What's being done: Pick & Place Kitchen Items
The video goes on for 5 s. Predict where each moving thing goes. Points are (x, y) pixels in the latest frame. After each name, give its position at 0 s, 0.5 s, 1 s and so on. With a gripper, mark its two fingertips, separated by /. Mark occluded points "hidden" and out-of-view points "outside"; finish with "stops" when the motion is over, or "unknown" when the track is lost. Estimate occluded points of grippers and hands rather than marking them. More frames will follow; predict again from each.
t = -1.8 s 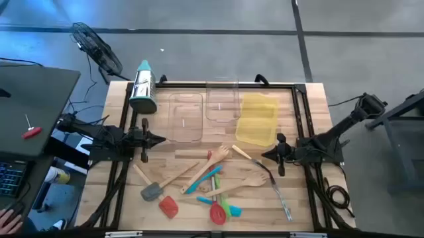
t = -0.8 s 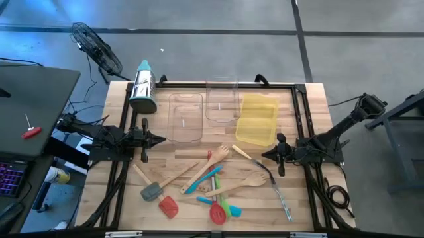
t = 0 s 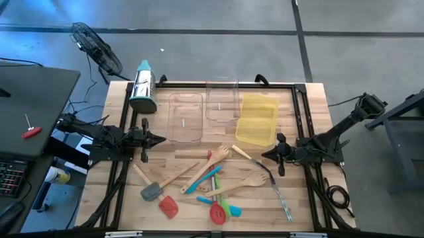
robot's left gripper: (166, 140)/(166, 140) (166, 140)/(166, 140) (166, 140)/(166, 140) (166, 140)/(166, 140) (164, 132)/(164, 132) stops
robot's right gripper: (261, 155)/(261, 155) (261, 155)/(261, 155) (261, 155)/(261, 155) (260, 145)/(260, 145) (255, 135)/(255, 135) (236, 146)/(236, 146) (229, 161)/(228, 161) (231, 159)/(231, 155) (244, 166)/(245, 156) (243, 162)/(245, 154) (244, 157)/(246, 150)

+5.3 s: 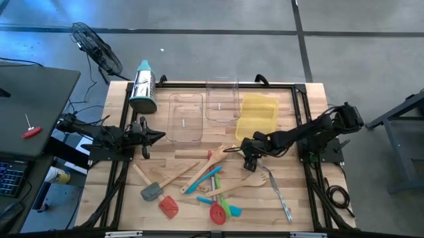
robot's right gripper: (244, 157)/(246, 150) (245, 159)/(247, 151) (244, 158)/(247, 150) (245, 157)/(248, 151) (247, 156)/(249, 151) (248, 154)/(249, 153) (249, 155)/(249, 153) (248, 155)/(249, 154) (246, 161)/(246, 160) (237, 165)/(237, 164) (252, 141)/(252, 139)

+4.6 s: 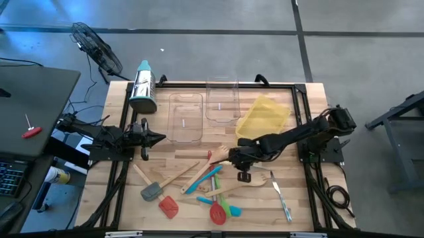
cream-handled knife: (246, 165) hidden hidden hidden (264, 128) stops
robot's right gripper: (235, 166)/(235, 164) (256, 134)/(256, 132) (263, 116)/(263, 114) (264, 127)/(263, 125) (262, 130)/(260, 123) (261, 131)/(260, 121) (254, 156)/(252, 145) (231, 164)/(228, 153) (227, 165)/(224, 156) (226, 164)/(224, 156) (226, 159)/(224, 151)

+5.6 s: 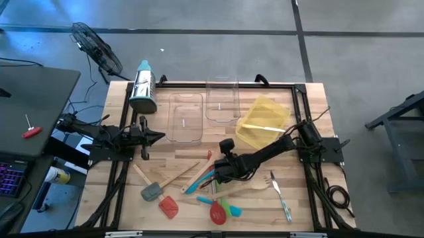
wooden fork: (206, 167) (203, 164) (200, 162) (197, 160) (195, 154) (194, 148) (193, 145) (194, 143) stops
robot's left gripper: (165, 135)/(165, 135) (165, 135)/(165, 135) (165, 135)/(165, 135) (163, 134)/(163, 136) (160, 138)/(155, 152) (161, 130)/(159, 146) (170, 130)/(169, 146) (182, 133)/(181, 149) (185, 134)/(185, 150) (184, 131)/(185, 147) (189, 132)/(189, 149)
robot's right gripper: (224, 154)/(222, 146) (223, 150)/(223, 148) (223, 149)/(223, 149) (218, 147)/(218, 147) (201, 144)/(201, 144) (193, 145)/(193, 145) (192, 140)/(192, 140) stops

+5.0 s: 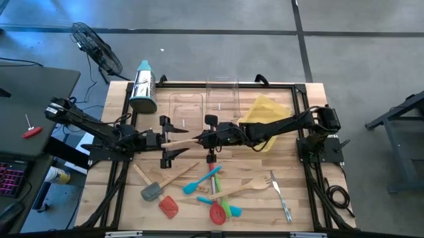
wooden fork: (194, 140) (194, 139) (194, 139) (194, 141) (194, 141) (195, 140) (193, 139) (188, 137) (176, 126) (172, 117) (181, 112)
robot's left gripper: (189, 132)/(189, 149) (188, 132)/(189, 148) (188, 134)/(189, 146) (189, 140)/(189, 141) (190, 140)/(190, 141) (190, 140)/(190, 141) (190, 141)/(190, 142) (190, 135)/(191, 136) (183, 121)/(183, 122) (177, 110)/(177, 111) (191, 100)/(191, 101)
robot's right gripper: (192, 139)/(192, 139) (192, 139)/(192, 139) (192, 139)/(192, 138) (193, 139)/(193, 139) (193, 143)/(193, 141) (194, 147)/(194, 139) (195, 143)/(196, 135) (201, 142)/(201, 134) (207, 140)/(208, 132) (205, 140)/(206, 132) (202, 143)/(202, 135)

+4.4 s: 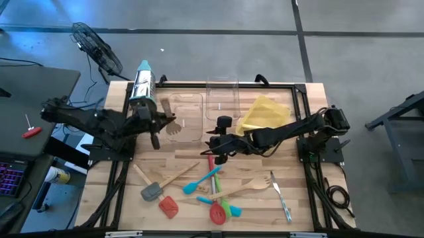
wooden fork: (170, 118) (179, 113) (188, 107) (187, 113) (187, 117) (187, 119) (187, 120) (187, 121) (187, 122) stops
robot's left gripper: (176, 113)/(177, 114) (189, 99)/(190, 100) (193, 105)/(193, 106) (193, 110)/(193, 111) (192, 115)/(192, 116) (191, 117)/(192, 118) (192, 120)/(192, 121) stops

